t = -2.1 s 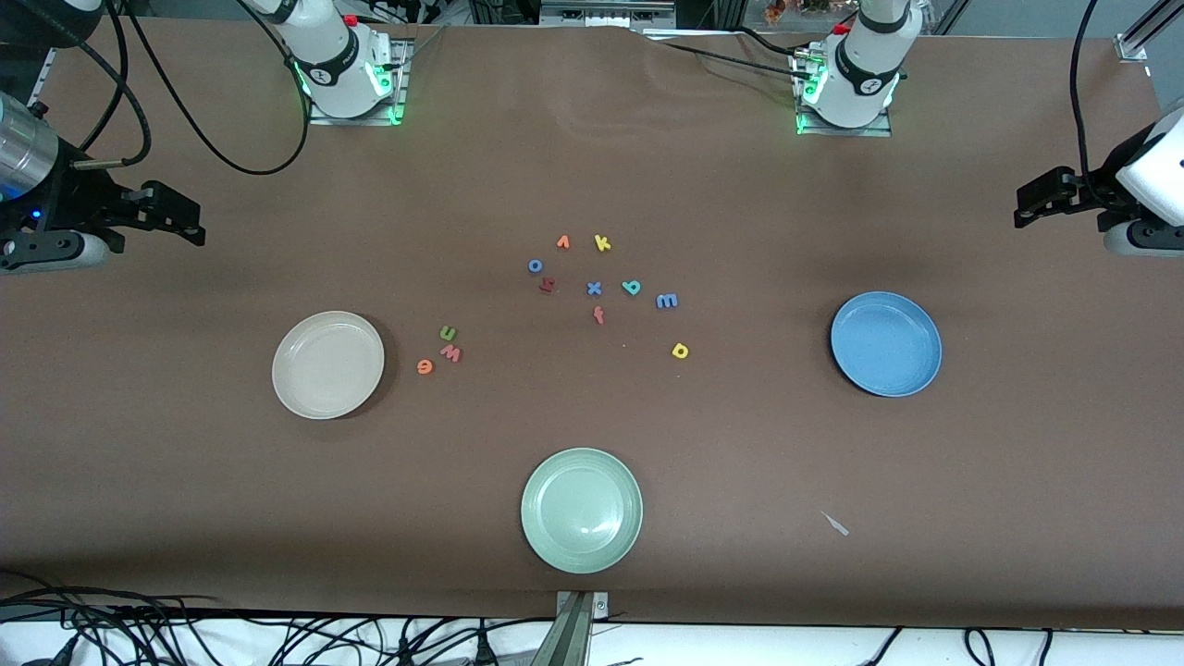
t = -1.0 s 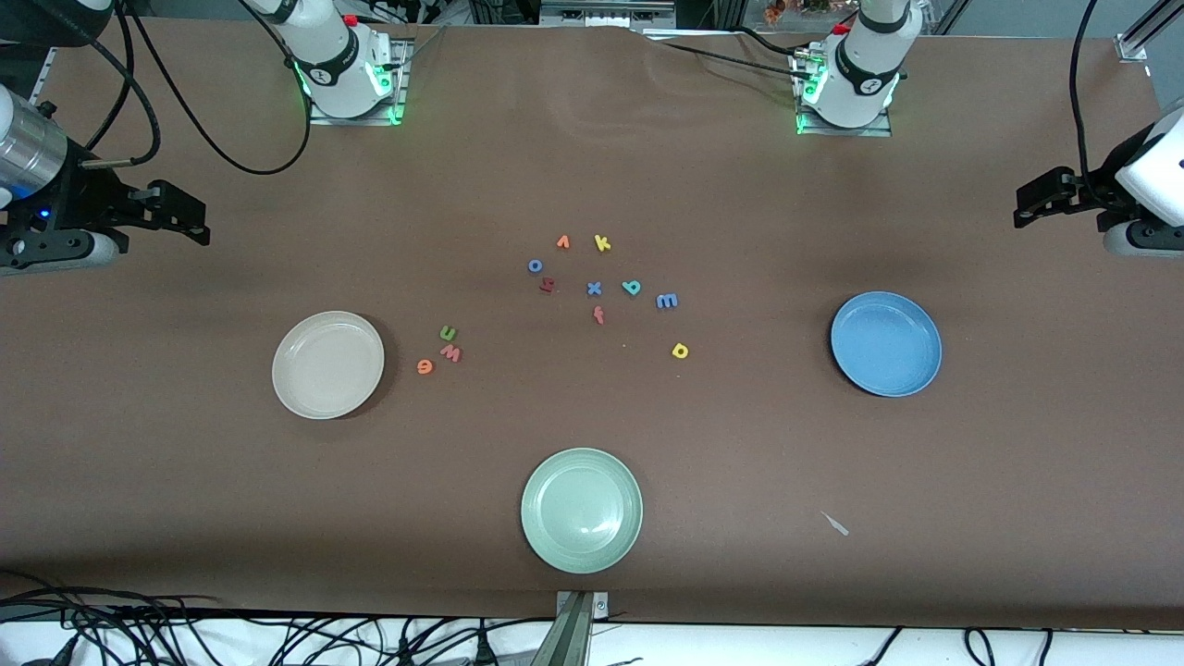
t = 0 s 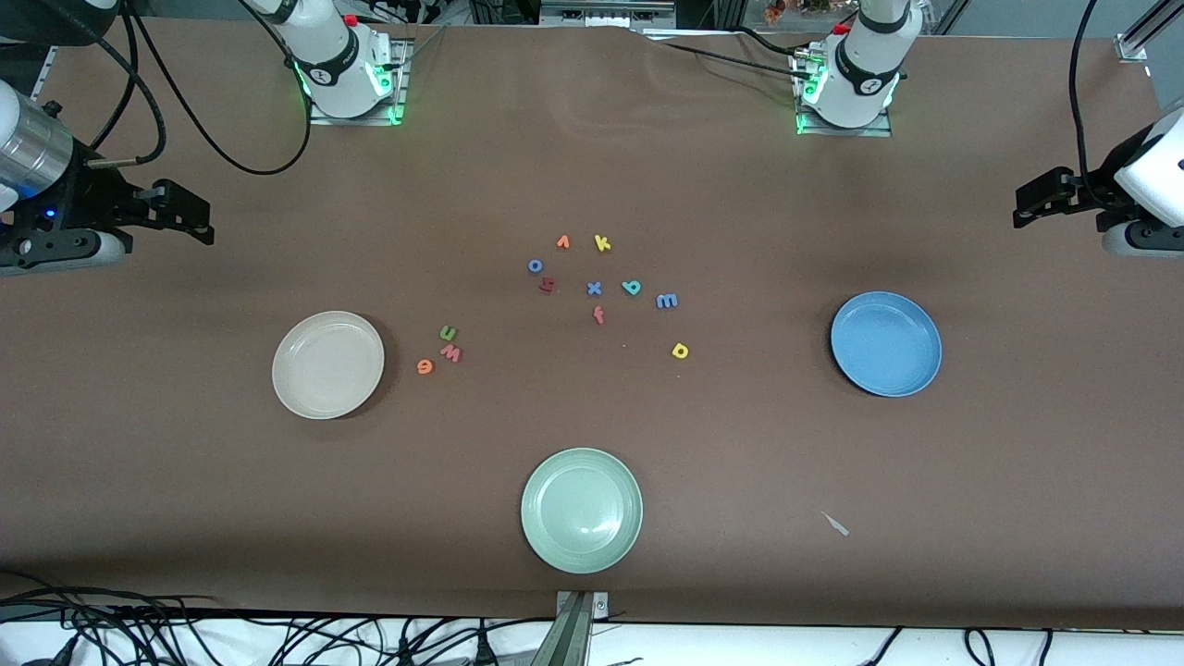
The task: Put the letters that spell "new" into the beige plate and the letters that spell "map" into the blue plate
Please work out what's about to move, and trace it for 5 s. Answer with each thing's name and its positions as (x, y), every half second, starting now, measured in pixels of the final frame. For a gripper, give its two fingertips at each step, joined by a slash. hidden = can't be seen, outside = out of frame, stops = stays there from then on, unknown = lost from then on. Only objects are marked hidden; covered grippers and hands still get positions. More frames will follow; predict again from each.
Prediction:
robot's left gripper: (1015, 222)/(1092, 225) (1015, 222)/(1092, 225) (1015, 222)/(1092, 225) (1015, 222)/(1091, 225) (1014, 222)/(1091, 225) (1014, 222)/(1091, 225) (1014, 222)/(1090, 225) (1014, 222)/(1090, 225) (1014, 222)/(1090, 225) (1011, 225)/(1087, 228) (916, 268)/(984, 277)
robot's right gripper: (135, 247)/(209, 239) (135, 247)/(209, 239) (137, 247)/(210, 239) (138, 247)/(211, 239) (138, 247)/(211, 239) (138, 247)/(211, 239) (138, 247)/(212, 238) (139, 247)/(212, 238) (140, 247)/(214, 239) (207, 275)/(276, 271) (340, 345)/(397, 348)

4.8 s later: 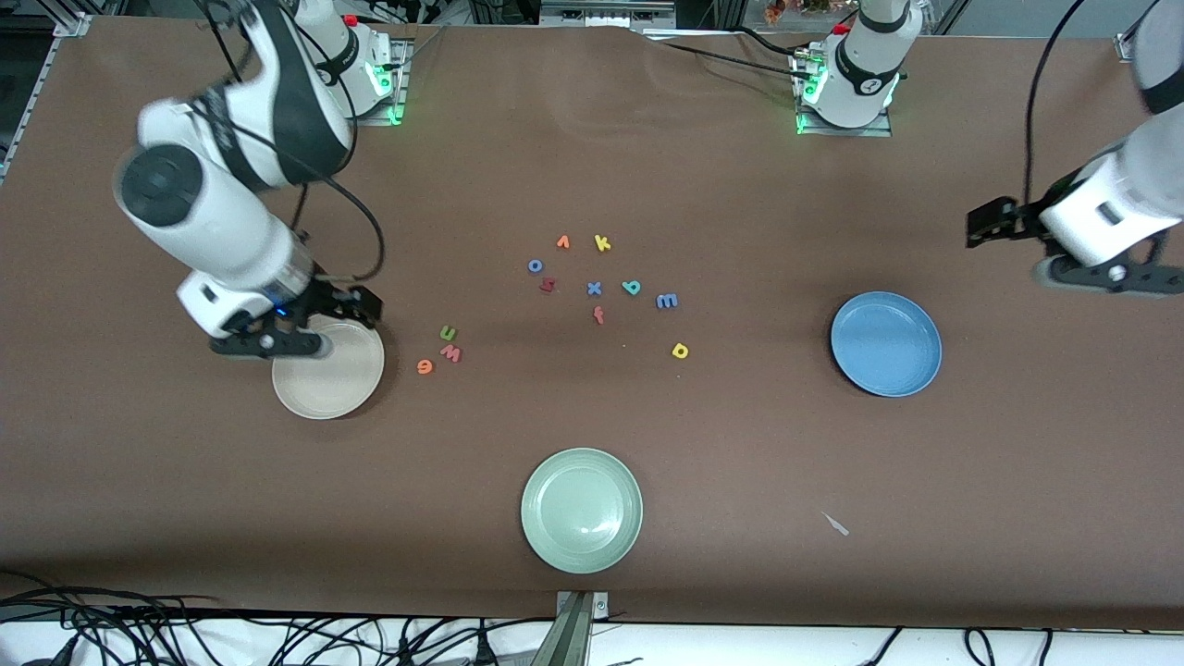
orange letter e: (426, 366) (426, 366) (426, 366) (426, 366) (426, 366) (426, 366) (426, 366) (426, 366) (423, 368) hidden (324, 353)
robot's left gripper: (971, 241)/(1043, 248) (811, 307)/(872, 317) (698, 335)/(750, 341) (661, 345)/(709, 348) (653, 344)/(696, 345) (659, 345)/(693, 346) (667, 347)/(690, 348) (670, 348)/(687, 348) (672, 348)/(687, 349) (673, 350)/(687, 350) (689, 349)/(703, 350)
robot's right gripper: (304, 321)/(366, 322) (363, 351)/(417, 356) (385, 348)/(435, 355) (398, 350)/(446, 356) (401, 355)/(446, 361) (407, 358)/(445, 363) (411, 361)/(443, 366) (413, 363)/(439, 366) (418, 365)/(432, 366) (378, 366)/(393, 366) (313, 351)/(329, 350)

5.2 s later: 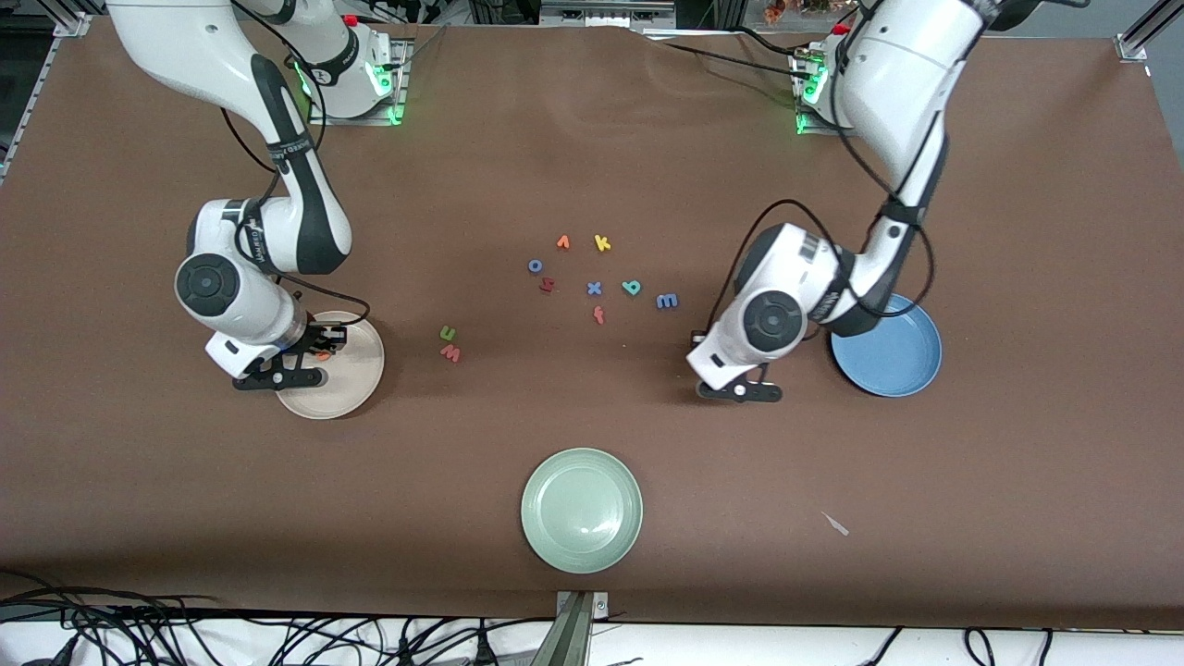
pink letter w: (451, 353) (451, 353) (451, 353) (451, 353) (451, 353) (451, 353) (418, 354) (373, 355) (329, 357) (305, 362) hidden
robot's left gripper: (716, 346)/(731, 347) (808, 342)/(822, 345) (861, 342)/(876, 345) (852, 328)/(897, 328) (755, 328)/(798, 304) (696, 325)/(723, 289) (675, 313)/(684, 270) (675, 324)/(675, 281) (667, 320)/(665, 277) (664, 317)/(662, 287) (664, 313)/(664, 301)
robot's right gripper: (315, 351)/(331, 350) (315, 352)/(355, 351) (393, 342)/(434, 347) (429, 347)/(468, 353) (429, 350)/(464, 356) (434, 351)/(467, 355) (439, 352)/(464, 356) (431, 355)/(449, 356) (323, 359)/(344, 357) (282, 357)/(312, 353) (307, 354)/(348, 351)

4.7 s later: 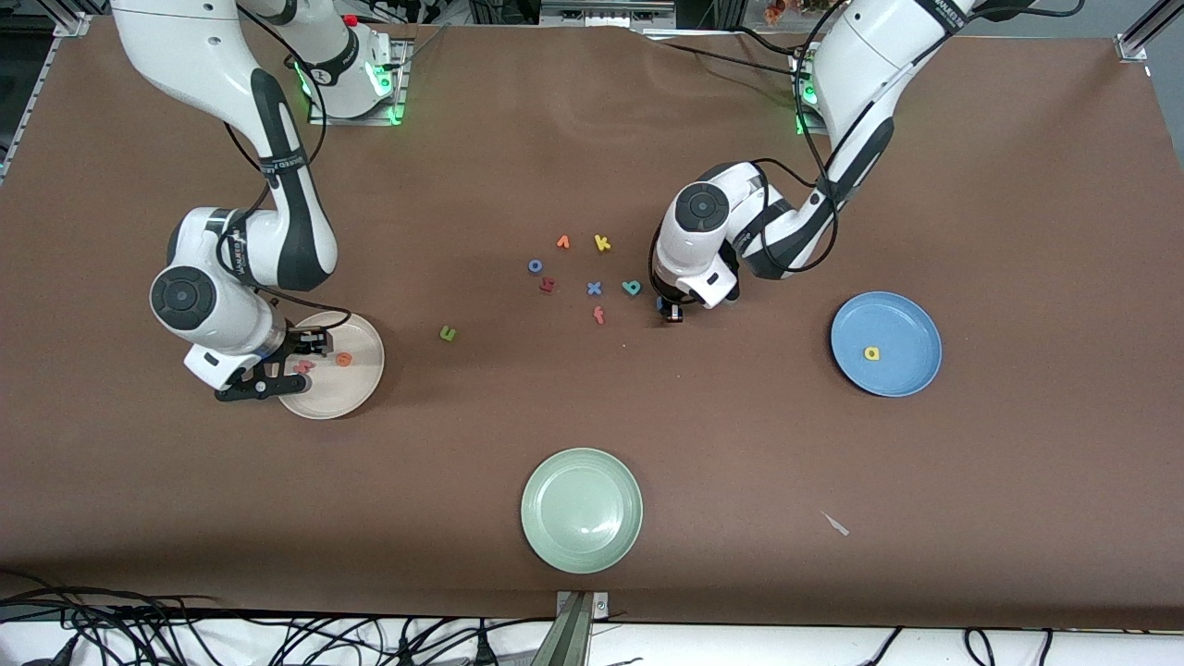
blue letter m: (666, 300) hidden hidden hidden hidden hidden hidden hidden (871, 337) stops
robot's left gripper: (663, 314)/(662, 296) (672, 316)/(672, 304) (705, 317)/(712, 306) (779, 319)/(792, 312) (854, 326)/(869, 325) (872, 342)/(887, 344) (857, 338)/(893, 343) (772, 326)/(822, 326) (671, 306)/(719, 296) (625, 295)/(665, 275) (617, 297)/(649, 273)
robot's right gripper: (281, 357)/(322, 353) (336, 348)/(377, 349) (409, 332)/(448, 337) (415, 326)/(453, 332) (421, 328)/(458, 335) (425, 330)/(460, 336) (427, 332)/(460, 337) (437, 335)/(454, 338) (431, 336)/(443, 338) (330, 346)/(345, 345) (304, 346)/(318, 345)

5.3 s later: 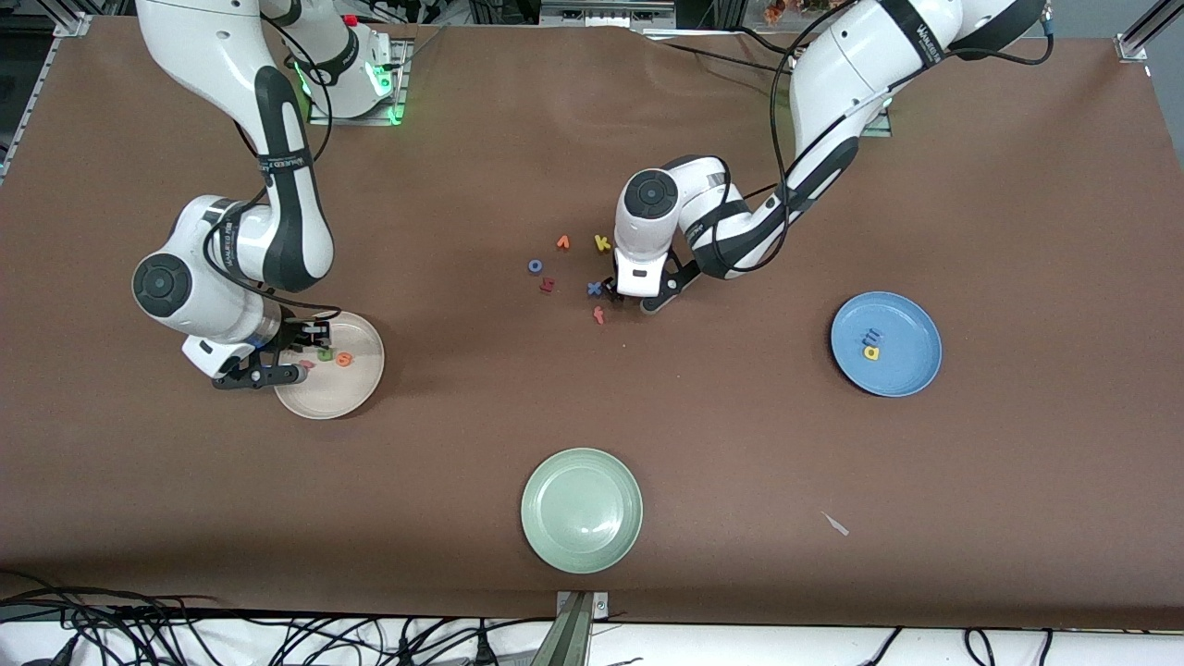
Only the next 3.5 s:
robot's left gripper: (618, 296)/(645, 274) (622, 295)/(639, 281) (625, 293)/(635, 284) (638, 301)/(649, 292) (697, 313)/(711, 306) (795, 333)/(811, 331) (869, 336)/(886, 338) (875, 336)/(916, 343)
robot's right gripper: (301, 347)/(325, 345) (293, 353)/(334, 350) (253, 349)/(312, 348) (158, 309)/(228, 309) (145, 284)/(220, 281) (110, 248)/(186, 245) (101, 234)/(179, 230) (101, 233)/(179, 230)

